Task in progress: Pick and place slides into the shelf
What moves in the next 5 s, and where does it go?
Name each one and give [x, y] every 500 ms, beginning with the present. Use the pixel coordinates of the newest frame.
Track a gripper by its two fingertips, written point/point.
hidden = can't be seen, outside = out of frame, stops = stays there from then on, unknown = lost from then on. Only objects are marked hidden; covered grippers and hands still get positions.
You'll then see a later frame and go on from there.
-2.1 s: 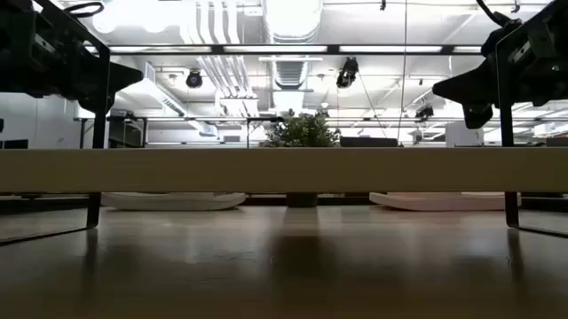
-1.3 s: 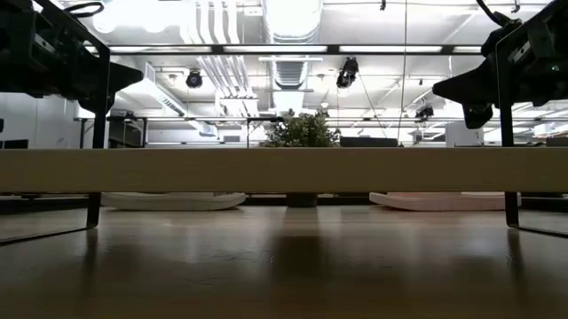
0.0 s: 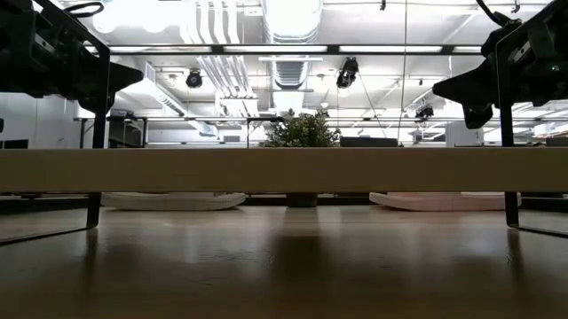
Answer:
robot's left gripper: [142, 82]/[142, 82] [142, 82]/[142, 82] [142, 81]/[142, 81] [147, 59]/[147, 59] [153, 52]/[153, 50] [157, 20]/[154, 1] [164, 10]/outside [169, 16]/outside [170, 16]/outside [174, 21]/[173, 3] [177, 24]/[176, 7]
robot's right gripper: [434, 91]/[434, 91] [434, 91]/[434, 91] [432, 79]/[432, 79] [426, 86]/[426, 86] [426, 73]/[426, 78] [442, 10]/[433, 36] [426, 44]/[434, 62] [409, 75]/[421, 90] [411, 118]/[427, 127] [414, 142]/[431, 150] [415, 162]/[431, 169]

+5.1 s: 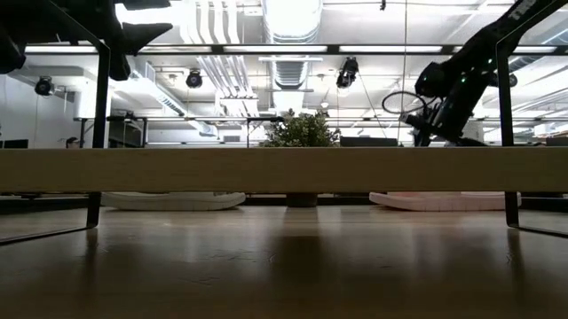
pink slide sandal: hidden hidden hidden hidden hidden [406, 84] [396, 49] [393, 34] [380, 18] [370, 10] [365, 10]
robot's left gripper: [177, 24]/[176, 7] [176, 23]/[176, 5] [176, 22]/[176, 4] [178, 24]/[178, 6] [181, 28]/[181, 10] [189, 23]/[187, 4] [214, 7]/outside [250, 7]/outside [273, 4]/outside outside outside
robot's right gripper: [413, 167]/[430, 174] [404, 180]/[420, 187] [408, 182]/[415, 185] [412, 178]/[412, 178] [412, 139]/[413, 139] [398, 65]/[398, 65] [397, 26]/[397, 26] [398, 11]/[398, 11] outside outside outside

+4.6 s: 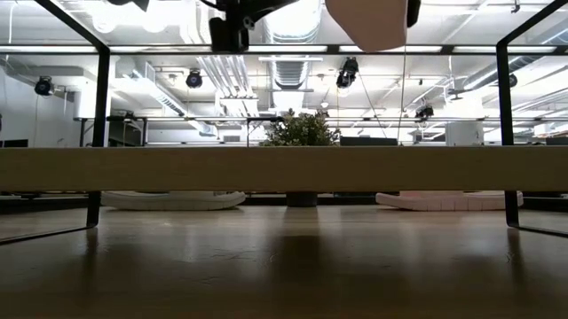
pink slide sandal: [368, 9] [365, 10] [363, 11] [359, 9] [355, 8] [353, 9] [351, 8] [347, 5] [343, 3] [340, 3] [335, 10]
robot's left gripper: outside outside [340, 8]/outside [340, 19]/outside [339, 22]/outside [339, 8]/[340, 1] [338, 3]/outside outside outside [329, 2]/outside [324, 15]/[324, 11]

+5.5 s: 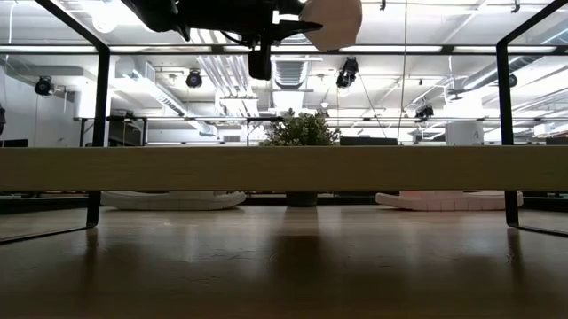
pink slide sandal: [331, 18] [332, 16] [333, 13] [333, 10] [335, 10] [336, 13] [337, 17] [340, 19] [346, 17] [351, 15] [357, 11]
robot's left gripper: [323, 22]/[323, 18] [323, 16]/[323, 13] [324, 6]/[324, 3] outside outside outside outside [326, 1]/outside outside [322, 5]/outside outside

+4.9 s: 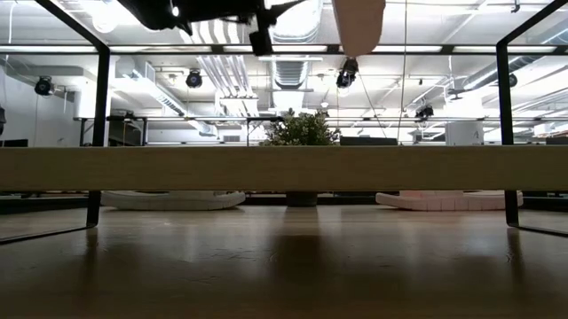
pink slide sandal: [359, 11] [350, 11] [311, 8] [302, 10] [293, 12] [284, 13] [287, 11] [290, 10] [290, 13] [285, 13] [284, 9]

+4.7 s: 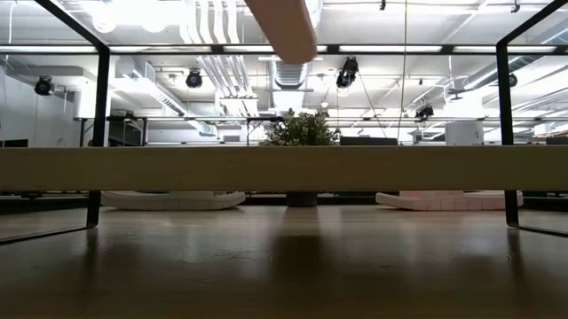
pink slide sandal: [281, 13] [286, 5] [296, 0] hidden hidden hidden hidden hidden [304, 0] [303, 0] hidden

